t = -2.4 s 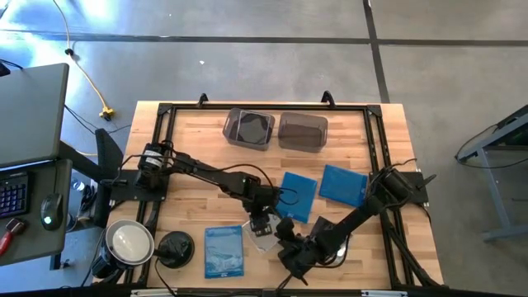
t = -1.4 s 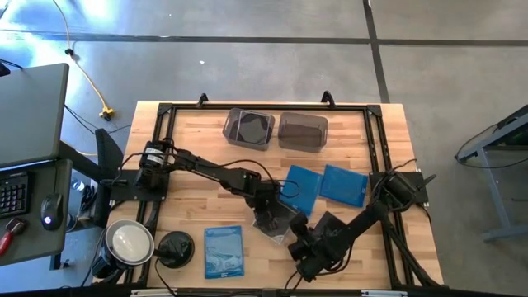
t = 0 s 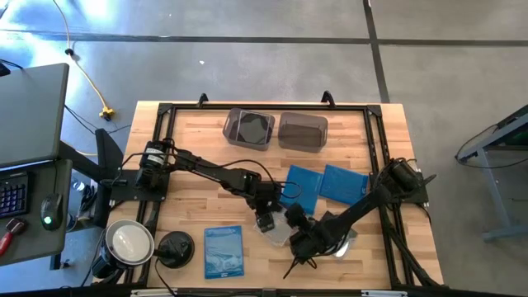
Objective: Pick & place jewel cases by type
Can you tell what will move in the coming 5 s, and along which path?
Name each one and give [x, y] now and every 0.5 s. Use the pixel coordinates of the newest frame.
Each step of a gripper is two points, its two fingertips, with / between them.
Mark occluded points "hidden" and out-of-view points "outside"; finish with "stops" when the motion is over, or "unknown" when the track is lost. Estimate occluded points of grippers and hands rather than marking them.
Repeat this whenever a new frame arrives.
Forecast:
black and clear jewel case: [276, 224] [275, 225] [275, 227] [274, 229] [274, 230] [273, 230] [271, 229] [270, 229] [270, 229] [270, 230] [266, 214]
robot's left gripper: [265, 210]/[267, 215] [265, 211]/[267, 216] [265, 211]/[266, 217] [266, 212]/[267, 217] [268, 218]/[270, 223] [269, 221]/[270, 226] [248, 210]/[250, 215] [250, 212]/[252, 217] [256, 216]/[258, 222] [259, 215]/[261, 221] [258, 200]/[259, 206]
robot's right gripper: [298, 222]/[293, 217] [298, 225]/[293, 219] [293, 227]/[288, 221] [294, 236]/[290, 229] [292, 236]/[288, 229] [287, 226]/[285, 220] [286, 230]/[284, 223] [284, 231]/[281, 224] [285, 232]/[281, 226] [282, 231]/[278, 225] [279, 217]/[276, 211]

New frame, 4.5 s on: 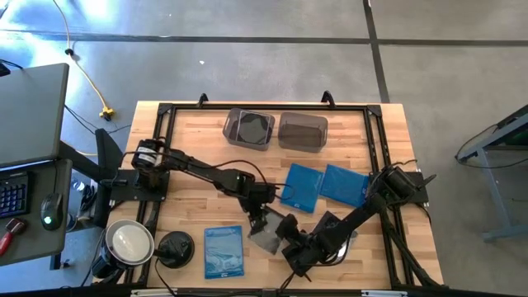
black and clear jewel case: [270, 230] [266, 214] [267, 213] [263, 188] [255, 146] [251, 123] stops
robot's left gripper: [259, 215]/[261, 221] [258, 200]/[259, 206] [255, 194]/[257, 200] [254, 173]/[255, 179] [247, 128]/[250, 133] [242, 105]/[246, 110] [242, 109]/[246, 113] [231, 114]/[235, 119] [234, 125]/[237, 130] [245, 151]/[246, 156] [240, 152]/[240, 153]
robot's right gripper: [282, 231]/[278, 225] [279, 217]/[276, 211] [278, 209]/[275, 204] [274, 188]/[271, 183] [268, 144]/[266, 138] [265, 120]/[263, 114] [271, 116]/[269, 109] [268, 120]/[266, 114] [276, 131]/[272, 126] [299, 156]/[299, 149] [319, 224]/[320, 215]

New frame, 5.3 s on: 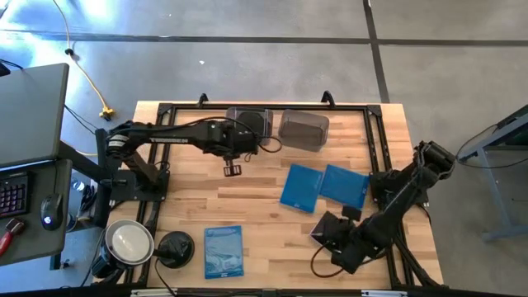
black and clear jewel case: [334, 234] [326, 229] [312, 224] [279, 219] [265, 211] stops
blue Blu-ray case: [302, 188] [300, 186] [296, 183] [288, 175] stops
robot's left gripper: [233, 148]/[233, 148] [225, 139]/[225, 139] [220, 136]/[220, 136] [220, 137]/[220, 137] [219, 149]/[219, 149] [225, 156]/[225, 160] [220, 159]/[220, 162] [236, 186]/[237, 189] [245, 189]/[248, 195] [248, 191]/[252, 197] [252, 198]/[256, 202]
robot's right gripper: [333, 240]/[335, 231] [318, 237]/[319, 229] [299, 228]/[298, 220] [263, 224]/[261, 217] [239, 193]/[238, 186] [263, 194]/[261, 187] [284, 224]/[280, 217] [282, 228]/[279, 222] [282, 223]/[279, 217] [280, 220]/[277, 214] [280, 217]/[277, 211]

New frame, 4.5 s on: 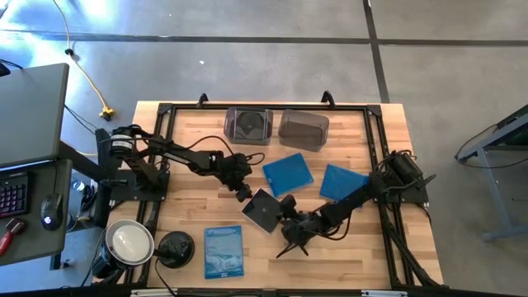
black and clear jewel case: [265, 211] [265, 211] [265, 211] [262, 203] [256, 170] [251, 133] [248, 126] [247, 128] stops
robot's left gripper: [248, 191]/[252, 197] [252, 198]/[256, 202] [254, 199]/[258, 204] [253, 190]/[256, 197] [249, 156]/[253, 165] [245, 112]/[251, 120] [250, 104]/[256, 112] [243, 95]/[250, 102] [239, 118]/[243, 126] [230, 146]/[233, 154] [222, 129]/[228, 135]
robot's right gripper: [280, 220]/[277, 214] [280, 217]/[277, 211] [279, 217]/[276, 212] [274, 210]/[272, 206] [268, 178]/[265, 174] [263, 137]/[262, 133] [259, 121]/[258, 116] [257, 112]/[257, 106] [265, 117]/[266, 111] [267, 125]/[268, 117] [273, 124]/[275, 117]

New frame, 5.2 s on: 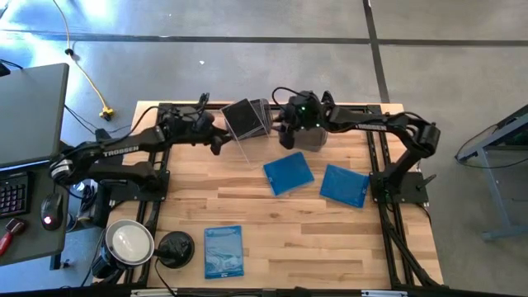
black and clear jewel case: [249, 130] [249, 130] [253, 132] [254, 132] [254, 132] [255, 132] [255, 132] [258, 132] [258, 132] [259, 132] [263, 134]
robot's left gripper: [229, 132]/[233, 137] [226, 139]/[233, 141] [235, 138]/[241, 140] [235, 139]/[241, 140] [240, 140]/[246, 142] [239, 139]/[245, 140] [240, 137]/[246, 138] [247, 137]/[253, 138] [250, 140]/[255, 142] [252, 142]/[255, 144] [259, 144]/[260, 144]

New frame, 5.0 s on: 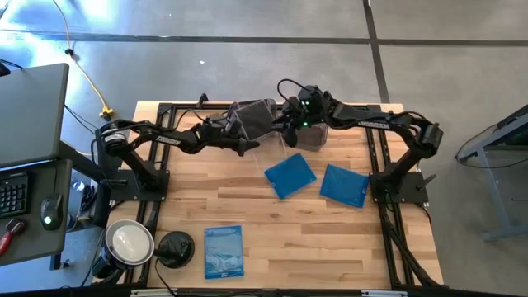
black and clear jewel case: [263, 134] [261, 137] [259, 138] [255, 132] [252, 119] [251, 118] [253, 116] [249, 114] [246, 110] [243, 109] [242, 111]
robot's left gripper: [259, 144]/[260, 144] [256, 135]/[257, 136] [255, 134]/[255, 135] [258, 127]/[258, 129] [251, 111]/[253, 112] [253, 108]/[255, 109] [251, 104]/[253, 105] [248, 102]/[250, 102] [245, 94]/[247, 95] [238, 90]/[240, 91] [240, 95]/[241, 96]
robot's right gripper: [270, 129]/[271, 124] [277, 132]/[278, 125] [279, 141]/[280, 134] [274, 136]/[276, 129] [276, 120]/[279, 113] [276, 121]/[279, 114] [278, 124]/[280, 117] [277, 127]/[279, 120] stops

